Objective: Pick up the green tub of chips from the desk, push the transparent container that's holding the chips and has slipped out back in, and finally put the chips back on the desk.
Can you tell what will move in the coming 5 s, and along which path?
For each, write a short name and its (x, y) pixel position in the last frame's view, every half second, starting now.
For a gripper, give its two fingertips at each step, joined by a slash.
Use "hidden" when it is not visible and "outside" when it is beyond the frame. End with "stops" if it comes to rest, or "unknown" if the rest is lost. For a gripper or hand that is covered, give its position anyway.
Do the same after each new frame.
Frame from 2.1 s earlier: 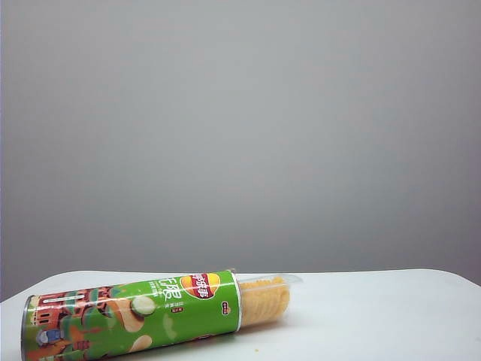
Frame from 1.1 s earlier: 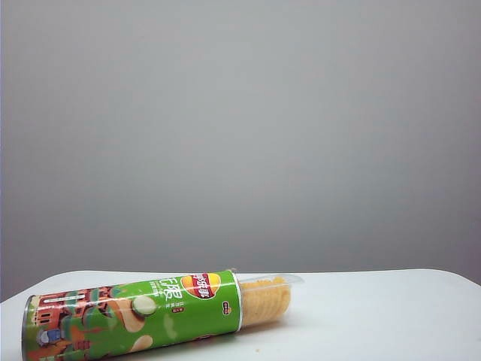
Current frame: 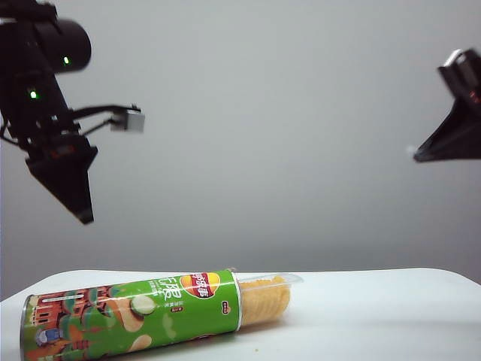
green chips tub: (132, 316) (132, 316) (132, 316) (132, 316) (131, 315) (131, 313) (135, 297) (149, 253) (157, 213) (174, 198) (168, 191)
transparent tray of chips: (204, 308) (204, 308) (204, 308) (204, 308) (204, 307) (202, 305) (204, 288) (211, 248) (221, 210) (242, 196) (234, 191)
robot's left gripper: (79, 205)/(89, 219) (85, 247)/(92, 259) (87, 296)/(92, 306) (89, 324)/(91, 338) (83, 326)/(84, 344) (82, 327)/(82, 342) (82, 328)/(82, 340) (104, 265)/(105, 272) (113, 207)/(111, 214) (131, 208)/(128, 216) (127, 192)/(125, 201)
robot's right gripper: (415, 156)/(416, 157) (387, 167)/(388, 168) (384, 165)/(386, 166) (383, 172)/(384, 173) (382, 176)/(383, 177) (380, 176)/(381, 177) (380, 176)/(381, 177) (376, 180)/(379, 183) (346, 129)/(351, 155) (335, 118)/(339, 146) (335, 151)/(342, 177)

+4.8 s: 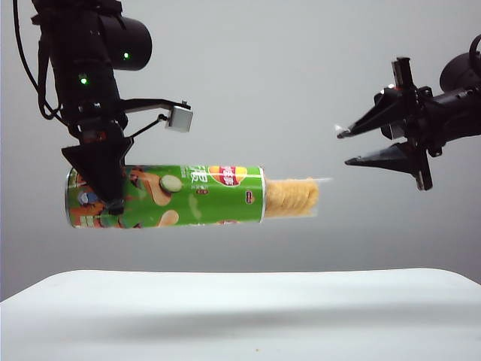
green chips tub: (165, 196) (171, 184) (175, 183) (180, 182) (192, 179) (219, 160) (218, 158) (191, 177) (180, 246) (178, 301) (178, 303)
transparent tray of chips: (232, 197) (237, 183) (240, 181) (227, 180) (210, 178) hidden hidden hidden hidden hidden hidden
robot's left gripper: (124, 202)/(121, 212) (130, 191)/(128, 200) (134, 191)/(132, 199) (138, 192)/(137, 199) (160, 188)/(163, 192) (187, 175)/(193, 178) (179, 176)/(185, 182) (146, 184)/(151, 191) (136, 264)/(138, 274) (130, 309)/(132, 322) (141, 263)/(150, 277)
robot's right gripper: (337, 138)/(344, 163) (327, 152)/(332, 174) (320, 160)/(321, 165) (308, 161)/(309, 164) (286, 156)/(287, 159) (277, 133)/(277, 136) (283, 119)/(285, 141) (337, 106)/(337, 129) (343, 64)/(343, 88) stops

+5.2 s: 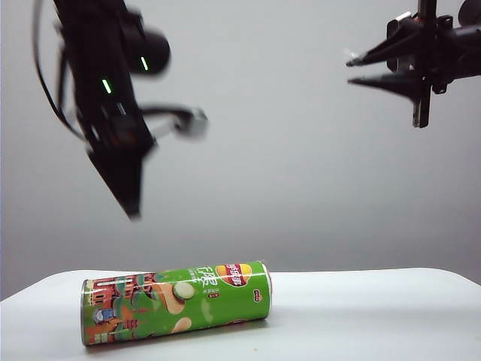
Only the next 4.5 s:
robot's left gripper: (130, 207)/(137, 219) (50, 32)/(77, 36) outside outside outside outside outside outside stops
robot's right gripper: (347, 65)/(348, 80) (419, 70)/(420, 73) outside outside outside outside outside outside outside outside

